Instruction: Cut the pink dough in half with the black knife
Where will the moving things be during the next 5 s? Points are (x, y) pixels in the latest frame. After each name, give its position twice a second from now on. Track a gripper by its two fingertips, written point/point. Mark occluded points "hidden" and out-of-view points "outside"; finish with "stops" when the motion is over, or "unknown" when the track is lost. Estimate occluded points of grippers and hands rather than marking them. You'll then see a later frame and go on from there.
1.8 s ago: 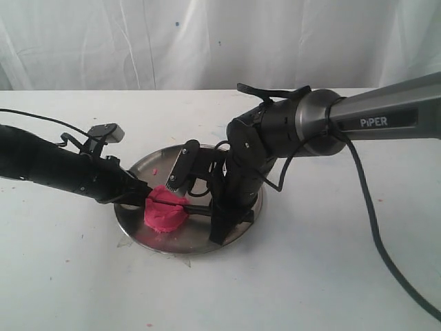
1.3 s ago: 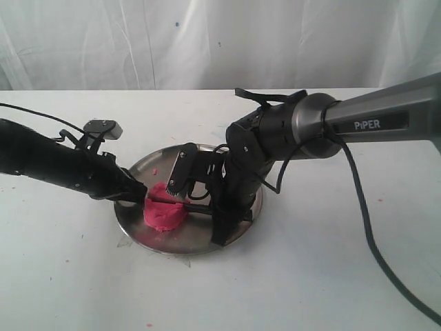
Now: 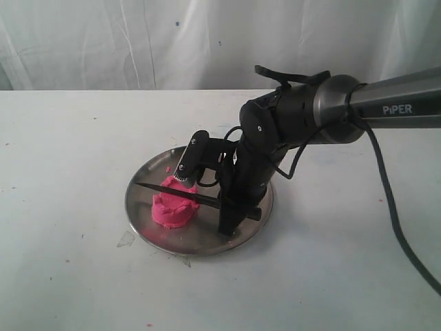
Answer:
black knife: (201, 199) (203, 208) (198, 219) (183, 172) (168, 125) (170, 99) (231, 152) (241, 188) (229, 195) (225, 188) (221, 188)
robot's right gripper: (228, 216)/(232, 206) (230, 225)/(234, 215) (226, 238)/(230, 228) (239, 218)/(244, 209) (217, 162)/(225, 155) (186, 123)/(193, 112) (255, 178)/(263, 173) (249, 211)/(257, 206) (241, 215)/(249, 209) (236, 212)/(244, 207) (230, 203)/(249, 192)

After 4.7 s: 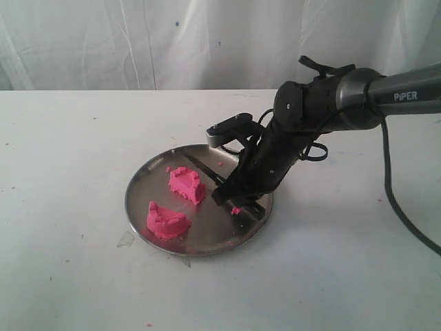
black knife: (224, 185) (220, 190) stops
robot's right gripper: (235, 205)/(243, 201) (229, 169)/(247, 157) (394, 167)/(394, 167) (439, 191)/(439, 191) outside outside outside outside outside stops

